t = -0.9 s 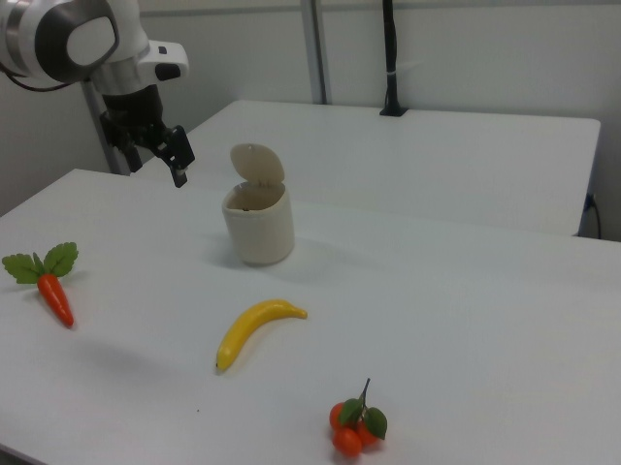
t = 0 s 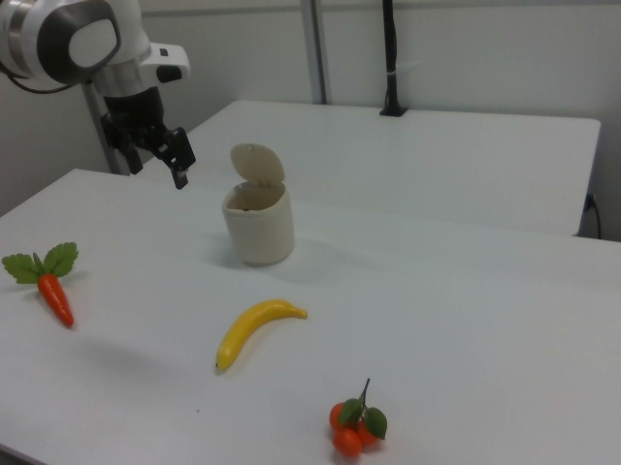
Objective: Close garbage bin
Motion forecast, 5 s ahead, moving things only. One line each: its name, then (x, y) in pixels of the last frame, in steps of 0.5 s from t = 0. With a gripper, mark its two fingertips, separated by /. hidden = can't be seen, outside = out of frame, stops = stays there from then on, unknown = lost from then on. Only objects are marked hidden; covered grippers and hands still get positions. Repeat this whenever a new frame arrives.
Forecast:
gripper: (182, 185)/(141, 172) (176, 188)/(135, 175) (170, 187)/(127, 176) (170, 184)/(152, 180) (180, 169)/(180, 169) (201, 139)/(200, 139) (237, 122)/(237, 122) (257, 121)/(256, 121) (263, 133)/(263, 133) (261, 138)/(260, 138) (254, 150)/(253, 150)

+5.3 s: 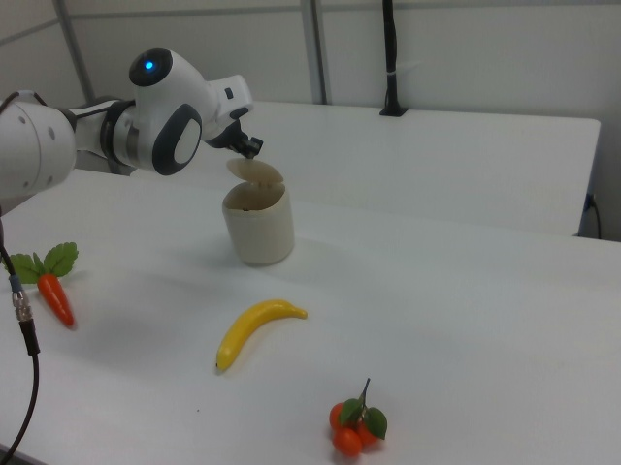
cream garbage bin lid: (255, 171) (255, 181) (254, 190) stops
gripper: (252, 155)/(252, 155) (251, 179)/(250, 179) (249, 200)/(248, 200) (249, 203)/(249, 203) (250, 202)/(249, 202) (242, 187)/(241, 187) (216, 182)/(196, 173) (183, 175)/(147, 157) (159, 177)/(122, 161) (170, 179)/(129, 167) (177, 178)/(132, 169)

